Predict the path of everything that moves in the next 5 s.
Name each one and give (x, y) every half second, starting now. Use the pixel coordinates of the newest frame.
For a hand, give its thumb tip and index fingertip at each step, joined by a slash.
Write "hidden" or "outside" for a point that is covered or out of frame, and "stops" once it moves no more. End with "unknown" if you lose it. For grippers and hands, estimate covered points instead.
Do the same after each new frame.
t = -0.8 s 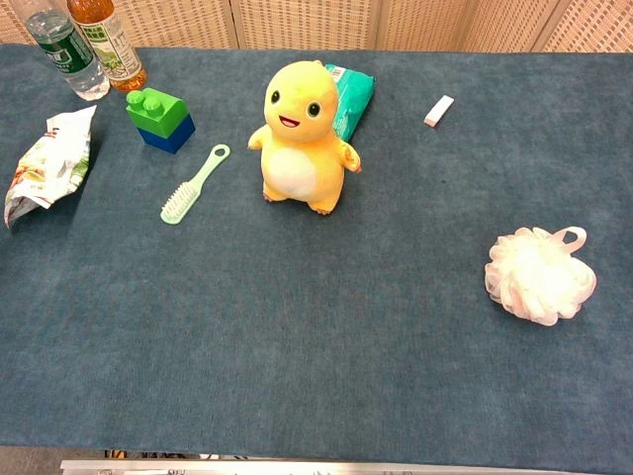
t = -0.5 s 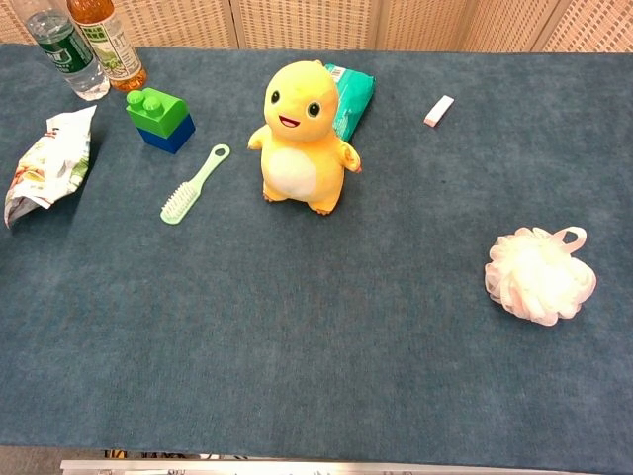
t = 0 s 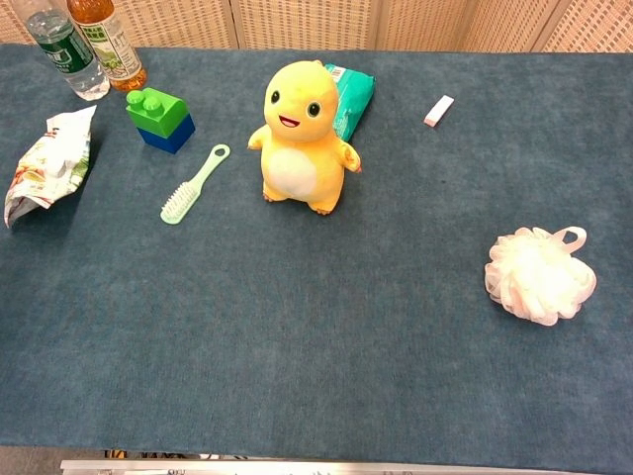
white robot hand: outside (137, 154)/(157, 36) (207, 130)/(236, 29) (281, 121)/(308, 36) (318, 128)/(341, 52) (292, 142)/(318, 67) (299, 120)/(321, 44) (334, 135)/(354, 63) (306, 127)/(326, 53) (351, 117)/(371, 44) (332, 116)/(350, 40)

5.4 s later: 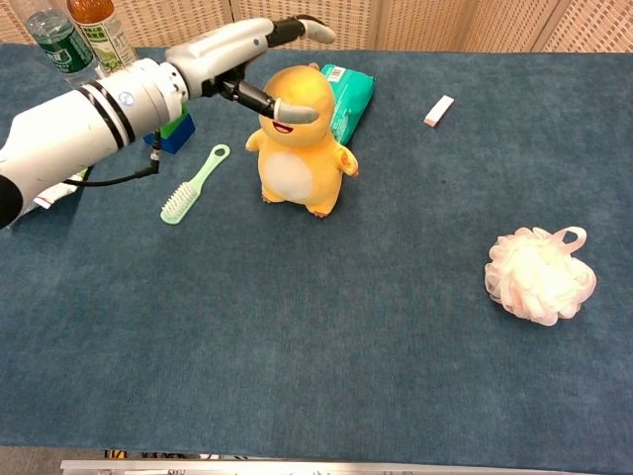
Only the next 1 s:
white robot hand: (316, 115)/(333, 38) (171, 113)/(175, 7) outside

